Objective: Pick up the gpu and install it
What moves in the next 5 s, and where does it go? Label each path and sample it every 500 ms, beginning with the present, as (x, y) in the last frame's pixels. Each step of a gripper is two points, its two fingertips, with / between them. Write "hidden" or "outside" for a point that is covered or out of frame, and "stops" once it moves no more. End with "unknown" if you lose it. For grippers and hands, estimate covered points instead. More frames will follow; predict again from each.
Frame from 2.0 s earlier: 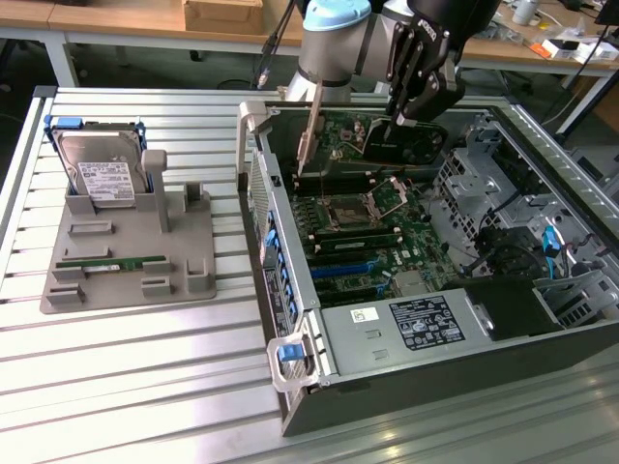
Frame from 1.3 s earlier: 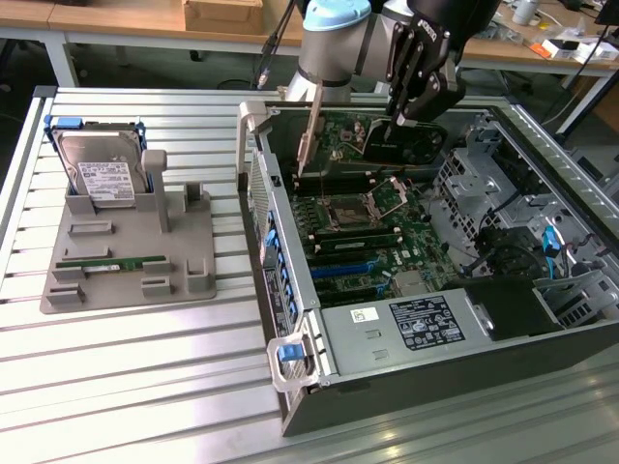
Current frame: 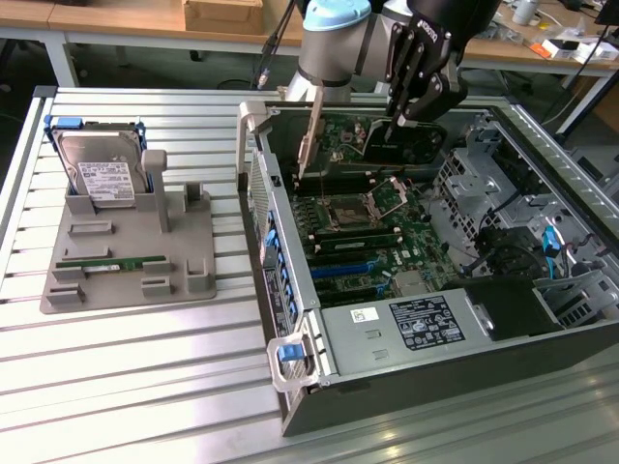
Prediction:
green graphics card with black cooler: (371, 139) (371, 140) (374, 141) (381, 143) (388, 145) (388, 146) (389, 148) (389, 149) (388, 151) stops
gripper: (389, 131)/(393, 140) (389, 131)/(394, 140) (389, 132)/(395, 141) (399, 132)/(405, 141) (405, 133)/(411, 142) (405, 136)/(411, 145) (405, 137)/(411, 146) (405, 137)/(411, 146) (403, 141)/(409, 150) stops

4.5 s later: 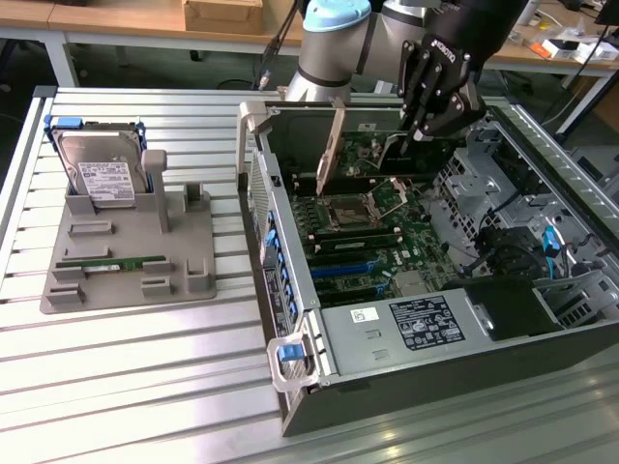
green graphics card with black cooler: (387, 154) (386, 155) (385, 157) (384, 159) (383, 160) (382, 162) (382, 163) (381, 165) (380, 167) stops
gripper: (402, 144)/(408, 153) (402, 146)/(408, 155) (401, 148)/(407, 157) (400, 149)/(406, 158) (400, 151)/(406, 160) (399, 153)/(405, 162) (399, 155)/(404, 165) (398, 157)/(404, 166) stops

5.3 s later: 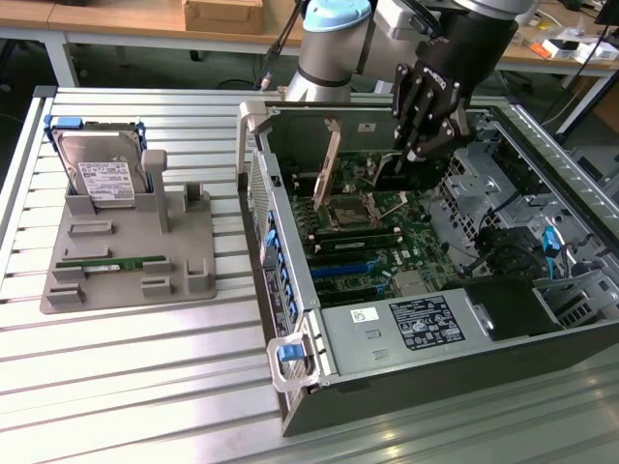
gripper: (397, 162)/(403, 172) (397, 164)/(402, 173) (396, 165)/(402, 174) (396, 166)/(401, 176) (395, 168)/(401, 177) (395, 169)/(400, 178) (395, 170)/(400, 179) stops

